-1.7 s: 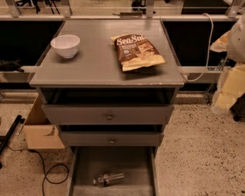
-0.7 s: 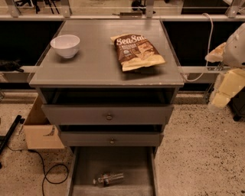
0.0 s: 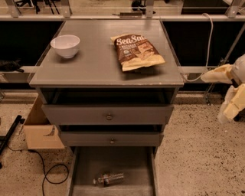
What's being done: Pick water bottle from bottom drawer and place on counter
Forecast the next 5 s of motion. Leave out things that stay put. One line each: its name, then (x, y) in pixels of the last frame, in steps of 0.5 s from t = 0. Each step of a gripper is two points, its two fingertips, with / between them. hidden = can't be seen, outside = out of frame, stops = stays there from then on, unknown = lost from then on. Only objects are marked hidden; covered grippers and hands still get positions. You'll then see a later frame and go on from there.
robot gripper: (202, 78)/(222, 121) (203, 89)/(226, 138) (191, 97)/(212, 145) (186, 106)/(207, 151) (184, 109)/(205, 153) (180, 111)/(200, 155) (174, 119)/(193, 162) (170, 131)/(190, 172) (168, 137)/(190, 178) (167, 141)/(187, 184) (167, 144)/(183, 192)

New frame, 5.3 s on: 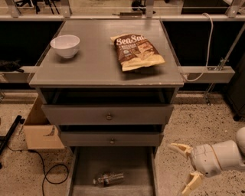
robot gripper: (168, 146)/(180, 194) (166, 150)/(178, 194) (160, 156)/(172, 194) (155, 159)/(165, 194) (150, 159)/(156, 194) (148, 161)/(154, 194) (144, 163)/(148, 194) (142, 164)/(144, 194) (139, 164)/(140, 194) (138, 164)/(136, 194) (137, 162)/(131, 194)

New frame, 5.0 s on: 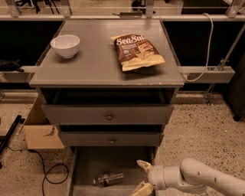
robot gripper: (137, 162)/(131, 194) (137, 162)/(128, 194) (136, 162)/(125, 194) (133, 161)/(121, 194) (134, 160)/(120, 194) (131, 159)/(115, 193) (130, 158)/(114, 193) (134, 161)/(118, 194) (134, 161)/(118, 194) (132, 158)/(116, 191) (128, 152)/(113, 183)

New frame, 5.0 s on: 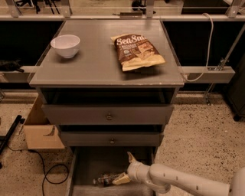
robot gripper: (128, 152)/(113, 183) (127, 153)/(113, 184) (126, 153)/(113, 184) (125, 154)/(113, 185) (122, 153)/(111, 185) (120, 153)/(109, 185) (118, 155)/(109, 186) (122, 158)/(114, 190) (120, 159)/(113, 189) (116, 158)/(109, 188) (118, 158)/(111, 188)

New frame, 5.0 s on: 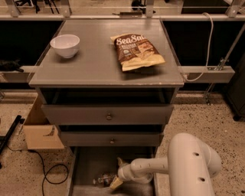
clear plastic water bottle: (109, 178) (109, 178) (109, 177) (108, 175) (107, 173) (107, 172) (108, 172) (109, 171) (112, 170) (116, 168) (119, 164)
robot gripper: (118, 158)/(111, 188) (120, 159)/(112, 189) (119, 161)/(112, 186) (117, 164)/(112, 183) (116, 167)/(112, 180) (116, 167)/(112, 179) (116, 167)/(112, 179) (117, 166)/(114, 178) (121, 165)/(117, 177) (124, 163)/(121, 175) (129, 158)/(124, 172)

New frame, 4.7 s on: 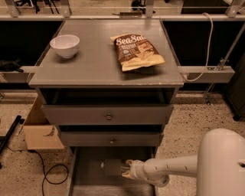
clear plastic water bottle: (117, 167) (120, 162) (121, 160) (122, 158) (124, 151) (127, 152) (130, 153) (136, 155) (145, 158) (135, 156) (124, 150)
robot gripper: (126, 162)/(122, 175) (130, 157)/(126, 171) (131, 155)/(127, 169) (132, 152)/(128, 166) (134, 145)/(130, 159) (137, 145)/(133, 160) (141, 147)/(136, 161) (147, 149)/(142, 164) (159, 154)/(152, 168) (146, 151)/(141, 166) (136, 144)/(131, 160)

